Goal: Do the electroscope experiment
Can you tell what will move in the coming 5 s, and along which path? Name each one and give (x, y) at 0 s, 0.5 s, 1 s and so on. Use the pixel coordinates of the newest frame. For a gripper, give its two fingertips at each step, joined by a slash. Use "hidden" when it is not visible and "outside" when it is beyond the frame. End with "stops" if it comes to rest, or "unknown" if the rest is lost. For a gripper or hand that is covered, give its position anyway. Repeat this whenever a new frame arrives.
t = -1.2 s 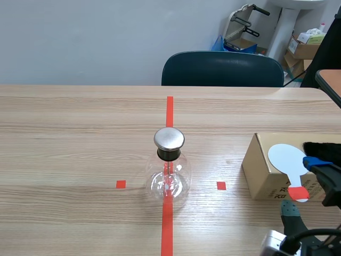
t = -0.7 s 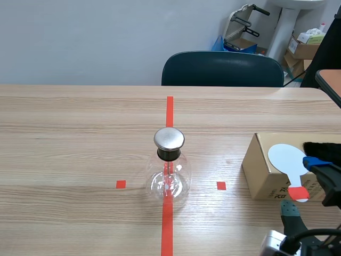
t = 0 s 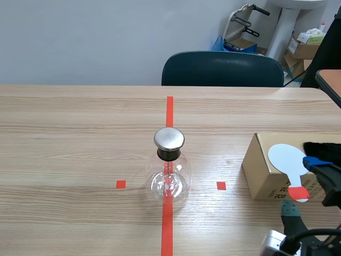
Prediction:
robot's left gripper: outside outside outside outside outside outside outside (5, 170)/(17, 189) outside/(8, 185) outside/(3, 134) (15, 128)/(37, 153)
robot's right gripper: (285, 204)/(308, 166) (285, 204)/(308, 166) (285, 204)/(308, 166) (285, 204)/(308, 166) (285, 204)/(308, 166) (285, 204)/(308, 166) (290, 211)/(330, 171) (260, 215)/(320, 164) (248, 134)/(306, 98) (239, 121)/(293, 87) (239, 124)/(292, 90)

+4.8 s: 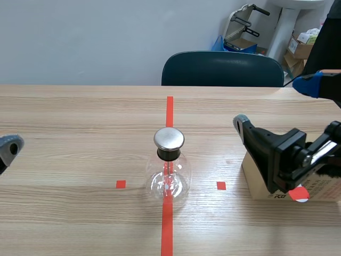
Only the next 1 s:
robot's left gripper: outside/(16, 136) (32, 142)/(51, 169) (33, 145)/(52, 172)

